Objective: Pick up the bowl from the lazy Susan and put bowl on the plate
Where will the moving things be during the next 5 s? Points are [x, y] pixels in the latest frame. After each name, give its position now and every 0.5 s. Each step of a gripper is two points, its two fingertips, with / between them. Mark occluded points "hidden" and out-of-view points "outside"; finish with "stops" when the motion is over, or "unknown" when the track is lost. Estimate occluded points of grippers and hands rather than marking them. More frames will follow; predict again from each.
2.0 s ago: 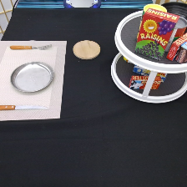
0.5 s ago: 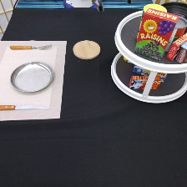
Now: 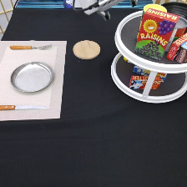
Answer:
black bowl: [178, 14] [178, 14] [174, 14] [170, 13] [166, 13] [161, 13] [161, 13] [161, 13] [161, 13] [154, 14] [146, 17]
raisins box: [156, 34] [156, 34] [161, 35] [166, 36] [171, 37] [176, 37] [176, 37] [176, 37] [176, 37] [183, 37] [185, 35]
green parmesan canister: [150, 25] [150, 25] [152, 26] [153, 28] [155, 29] [158, 30] [158, 30] [158, 30] [158, 30] [163, 32] [171, 33]
gripper: [110, 19]/[132, 7] [111, 28]/[132, 16] [110, 36]/[129, 26] [109, 39]/[129, 30] [109, 46]/[129, 36] [107, 47]/[128, 37] [105, 33]/[127, 24] [108, 31]/[129, 22] [108, 34]/[128, 26] [106, 40]/[127, 32] [106, 49]/[128, 40]

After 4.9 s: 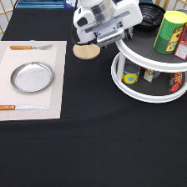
black bowl: [147, 16] [142, 19] stops
raisins box: [185, 35] [185, 33] [185, 32] stops
green parmesan canister: [170, 33] [175, 32] [177, 32] stops
gripper: [106, 48]/[127, 39] [110, 53]/[132, 44] [113, 53]/[136, 43] [107, 36]/[132, 22] [100, 23]/[125, 10] [99, 17]/[123, 6] [112, 13]/[136, 4] [110, 19]/[134, 12] [111, 22]/[134, 17] [115, 21]/[132, 17] [122, 19]/[124, 18]

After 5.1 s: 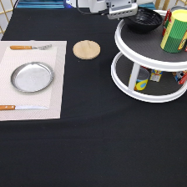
black bowl: [142, 19] [134, 11] [120, 12] [105, 16] [85, 19] [65, 22] [43, 27] [27, 41] [22, 54] [23, 70] [29, 74]
gripper: [122, 18]/[124, 18] [116, 8]/[117, 8] [101, 2]/[102, 2] [86, 10]/[88, 10] [67, 12]/[68, 12] [58, 13]/[58, 13] [46, 17]/[46, 17] [36, 29]/[36, 29] [33, 43]/[32, 44] [36, 57]/[35, 58] [41, 64]/[40, 64]

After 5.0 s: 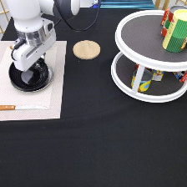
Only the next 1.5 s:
gripper: [41, 64]/[40, 64] [41, 64]/[40, 65] [43, 53]/[34, 64] [42, 31]/[32, 47]

